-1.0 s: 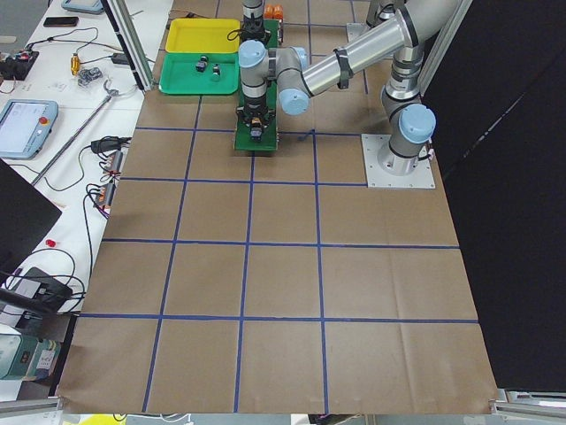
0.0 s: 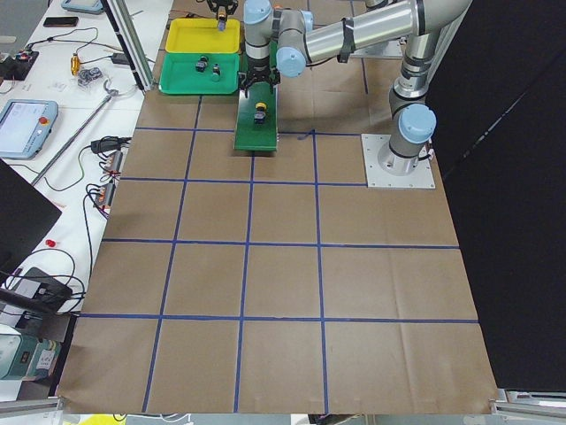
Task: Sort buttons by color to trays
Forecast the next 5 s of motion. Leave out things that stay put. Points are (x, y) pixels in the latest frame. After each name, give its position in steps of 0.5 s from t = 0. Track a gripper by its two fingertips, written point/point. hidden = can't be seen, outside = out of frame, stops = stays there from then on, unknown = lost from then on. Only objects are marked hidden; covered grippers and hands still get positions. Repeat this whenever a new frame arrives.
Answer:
yellow push button: (260, 112) (260, 104) (261, 95) (261, 88) (261, 80) (262, 72) (260, 64) (257, 56) (255, 48) (238, 34) (215, 19)
yellow push button: (221, 22) (218, 28) (215, 34) stops
robot's left gripper: (247, 99)/(270, 95) (252, 67)/(271, 58) (260, 56)/(269, 41) (261, 55)/(262, 38) stops
robot's right gripper: (224, 23)/(216, 22) (230, 20)/(211, 16) (251, 15)/(232, 14) (262, 25)/(242, 24) (266, 40)/(246, 40) (267, 65)/(246, 64) (271, 73)/(251, 73) (267, 69)/(252, 68) (259, 57)/(250, 56) (245, 35)/(236, 33) (218, 26)/(209, 25)

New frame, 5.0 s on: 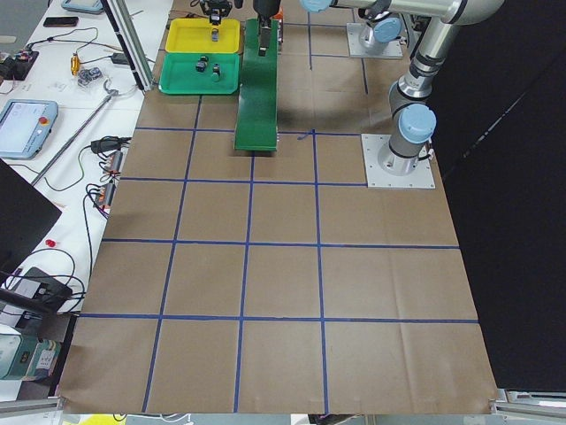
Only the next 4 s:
yellow push button: (215, 19) (205, 31) (198, 40) stops
robot's right gripper: (218, 26)/(209, 26) (213, 30)/(197, 29) (217, 16)/(198, 13) (231, 2)/outside outside outside outside stops

